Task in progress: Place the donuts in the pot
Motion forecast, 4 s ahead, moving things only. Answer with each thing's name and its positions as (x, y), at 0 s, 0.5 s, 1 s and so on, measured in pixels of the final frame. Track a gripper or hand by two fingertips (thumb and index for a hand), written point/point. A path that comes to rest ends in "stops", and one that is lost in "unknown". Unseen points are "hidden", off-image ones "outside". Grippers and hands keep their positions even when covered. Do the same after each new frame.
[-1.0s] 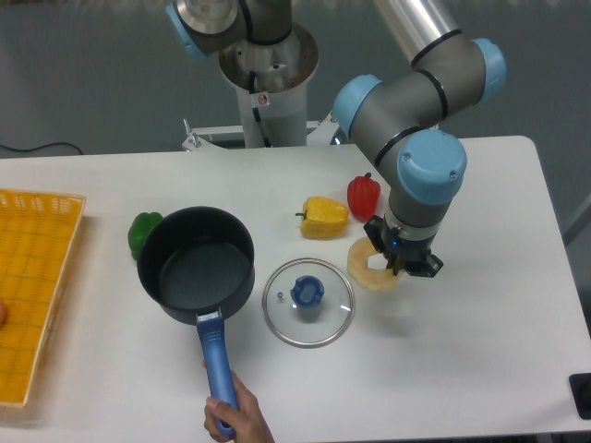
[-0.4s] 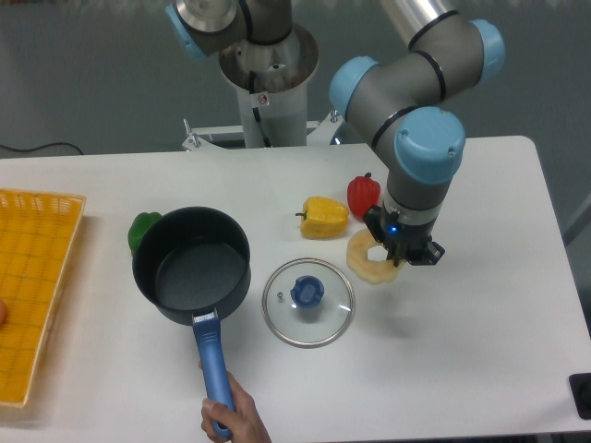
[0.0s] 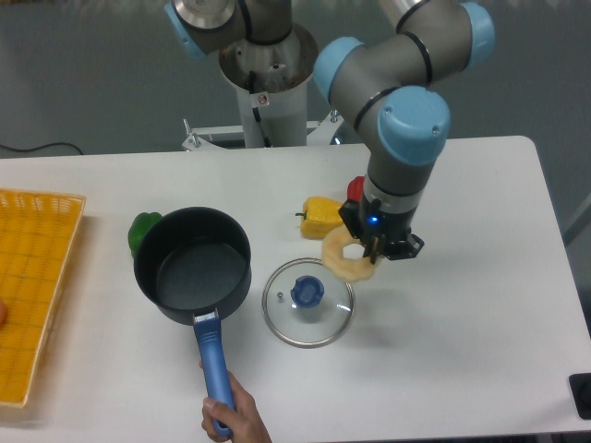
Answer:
glazed ring donut: (349, 255) (315, 242) (269, 235) (219, 231) (189, 232) (188, 238) (194, 248) (207, 277) (206, 277)
human hand: (204, 402)/(201, 363) (204, 402)/(201, 362) (204, 401)/(201, 361) (204, 399)/(200, 361) (203, 399)/(197, 362) (199, 400)/(194, 363) (197, 401)/(193, 363) stops
gripper: (377, 259)/(368, 253) (346, 247)/(335, 241) (303, 242)/(291, 237) (252, 234)/(238, 227) (216, 236)/(202, 228) (217, 238)/(203, 230) (218, 240)/(202, 232) (221, 248)/(195, 233) (253, 247)/(202, 220)

